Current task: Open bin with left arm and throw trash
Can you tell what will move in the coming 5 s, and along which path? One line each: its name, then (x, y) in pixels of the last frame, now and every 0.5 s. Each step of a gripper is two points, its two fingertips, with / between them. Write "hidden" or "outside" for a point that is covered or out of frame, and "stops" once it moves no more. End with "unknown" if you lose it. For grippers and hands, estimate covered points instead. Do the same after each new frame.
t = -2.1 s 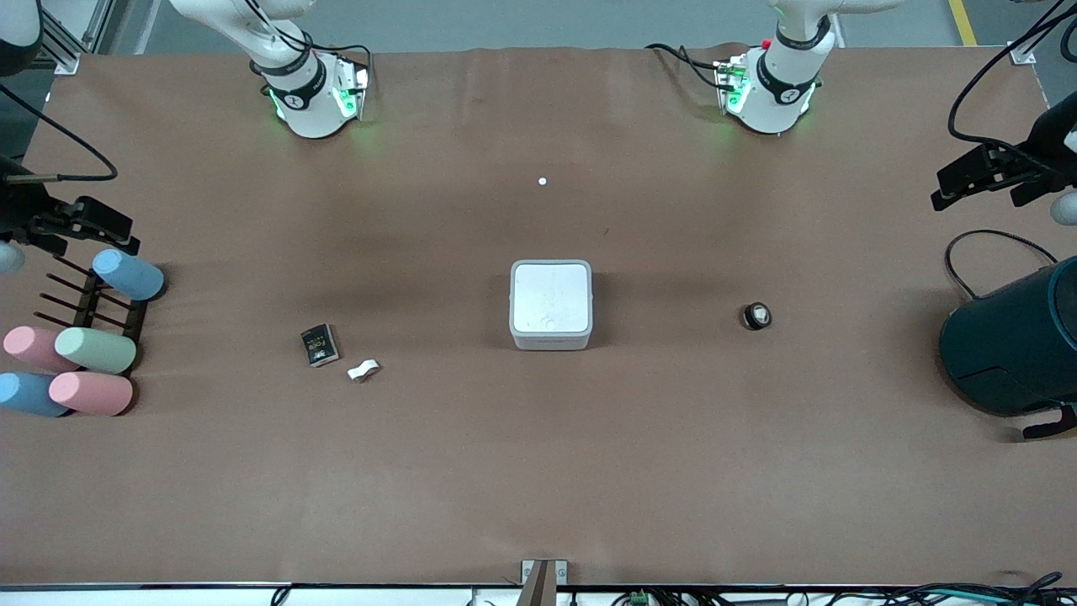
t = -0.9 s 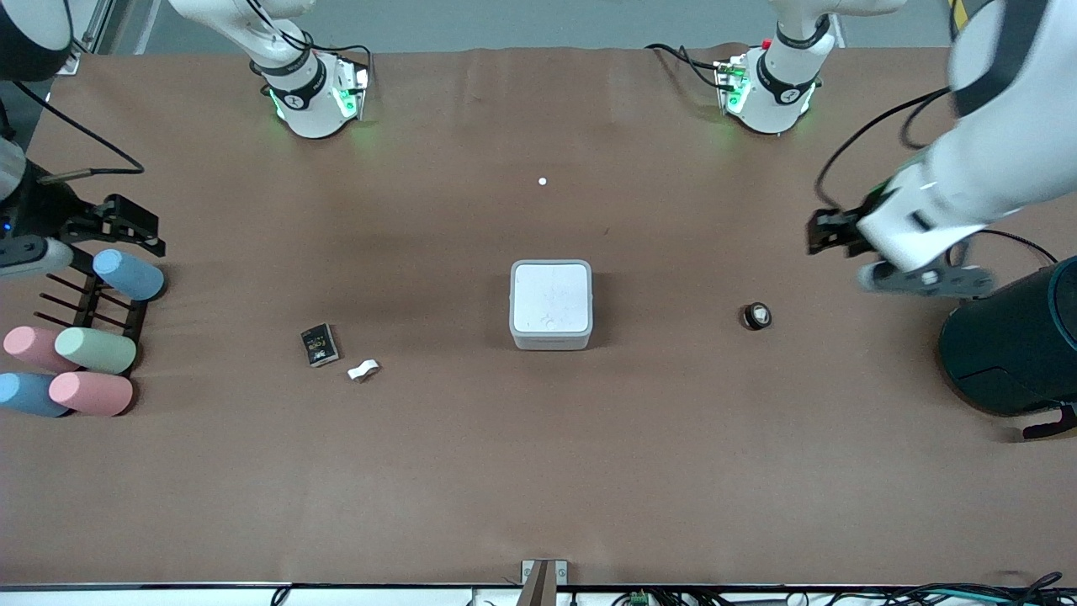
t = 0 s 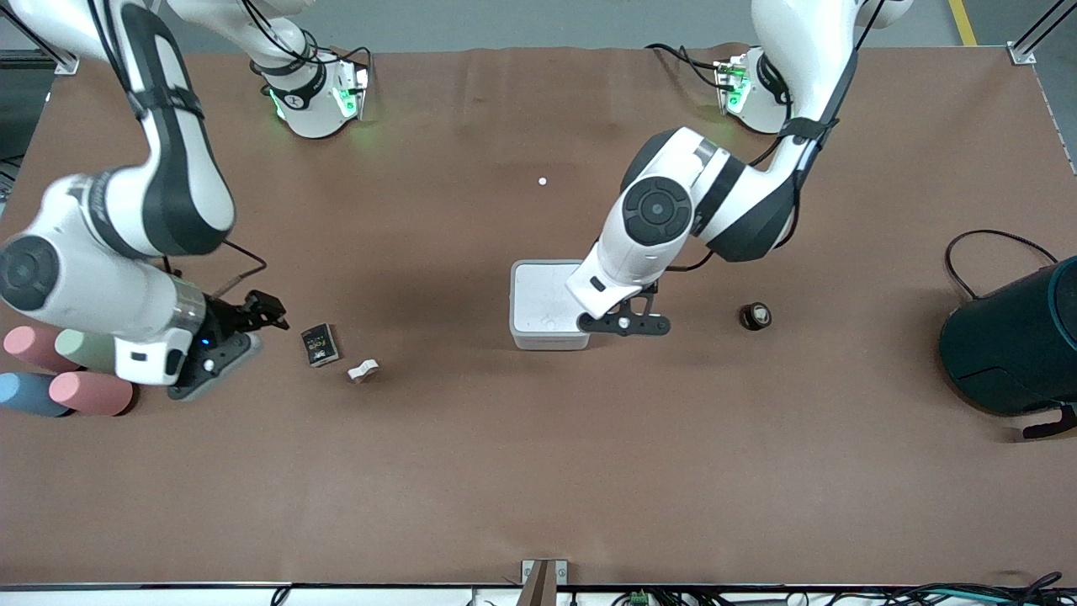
white bin lid: (550, 296) (550, 296) (550, 296) (550, 296) (550, 296) (550, 292) (550, 278) (550, 263) stops
crumpled white paper: (362, 369) (362, 369) (362, 369) (362, 369) (362, 369) (362, 369) (368, 367) (376, 364) (412, 350) (499, 319) (546, 296)
robot's left gripper: (605, 297)/(605, 297) (573, 309)/(574, 309) (562, 333)/(562, 334) (556, 333)/(556, 333) (551, 329)/(551, 329) (561, 319)/(564, 320) (677, 326)/(709, 326) (741, 353)/(790, 348) (727, 328)/(773, 324) (733, 320)/(776, 317) (745, 322)/(788, 318)
robot's right gripper: (244, 357)/(285, 326) (297, 371)/(329, 343) (337, 380)/(365, 356) (344, 393)/(369, 368) (343, 392)/(366, 369) (352, 384)/(362, 373) (355, 379)/(356, 377) (361, 379)/(363, 377) (404, 360)/(406, 358) (488, 327)/(491, 326) (542, 301)/(545, 300)

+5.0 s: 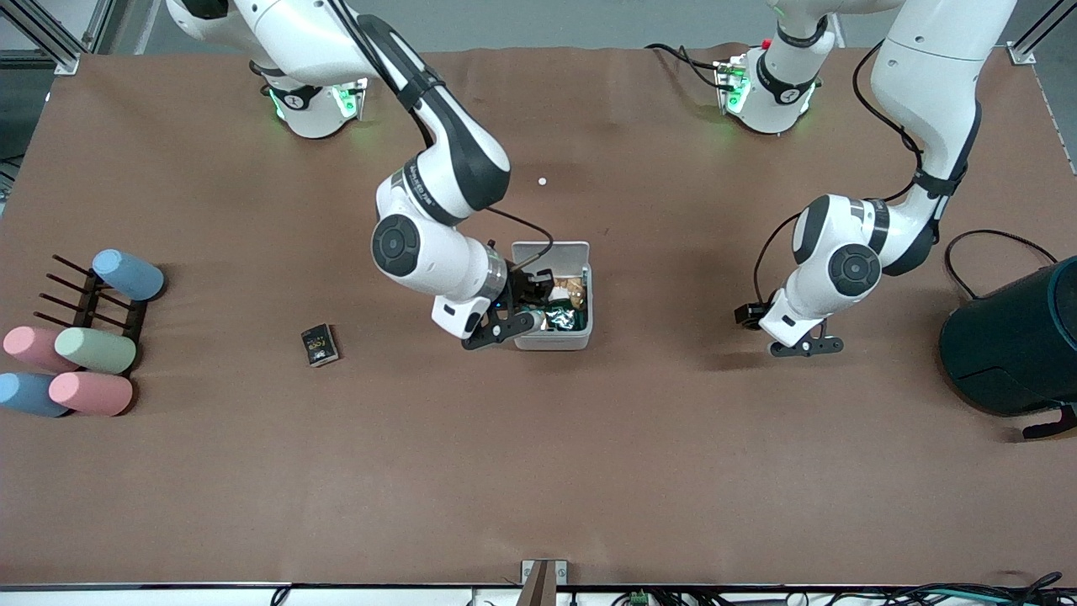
small black packet: (320, 345) (320, 345) hidden hidden hidden (320, 345) (320, 345) (320, 345) (320, 345) (324, 345) (360, 345)
robot's left gripper: (745, 322)/(787, 318) (743, 317)/(783, 314) (745, 316)/(770, 314) (731, 314)/(757, 312) (600, 302)/(628, 300) (545, 298)/(572, 296) (531, 301)/(578, 297) (578, 332)/(630, 324) (740, 336)/(800, 326) (837, 303)/(902, 289) (892, 276)/(961, 269)
robot's right gripper: (544, 300)/(547, 299) (533, 304)/(558, 295) (460, 335)/(490, 327) (360, 357)/(404, 346) (319, 365)/(366, 352) (294, 349)/(338, 332) (295, 349)/(338, 333) (300, 353)/(342, 337) (309, 354)/(341, 342) (317, 352)/(338, 344) (343, 363)/(365, 356)

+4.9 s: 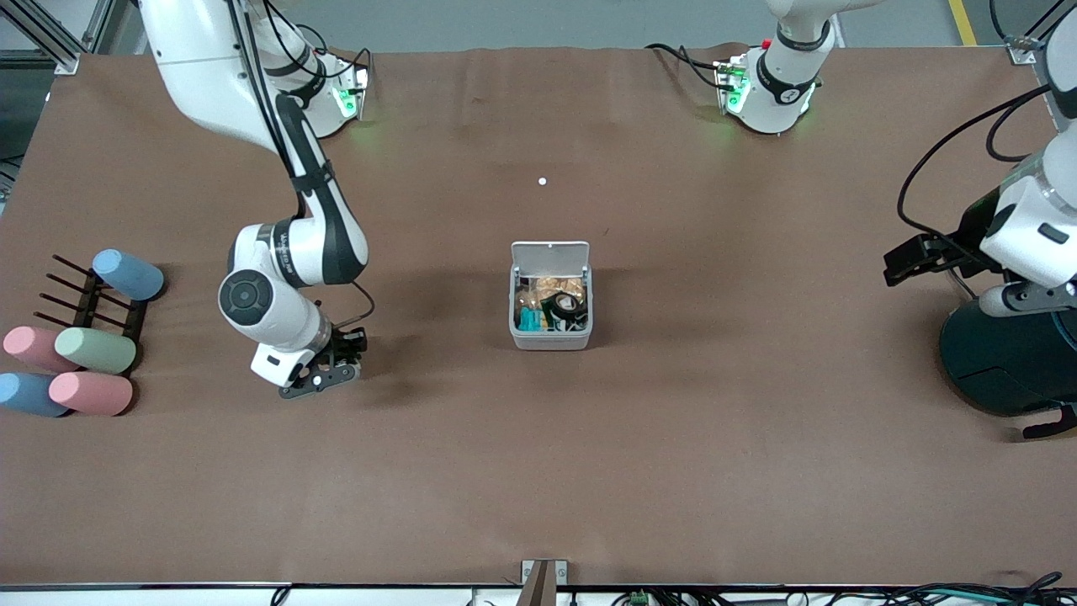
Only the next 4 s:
small black packet: (345, 347) (445, 334) (500, 316) (532, 306) stops
robot's left gripper: (889, 280)/(958, 272) (920, 255)/(992, 248) (943, 232)/(1015, 225) (941, 226)/(1012, 220) (939, 209)/(1010, 204) (926, 217)/(997, 213) (922, 216)/(994, 212) (927, 216)/(999, 211) (931, 214)/(1003, 210)
robot's right gripper: (334, 362)/(356, 355) (432, 348)/(456, 346) (494, 326)/(518, 327) (518, 316)/(548, 317) (504, 309)/(550, 312) (404, 322)/(456, 325) (201, 306)/(260, 309) (75, 273)/(143, 275) (25, 226)/(99, 227)

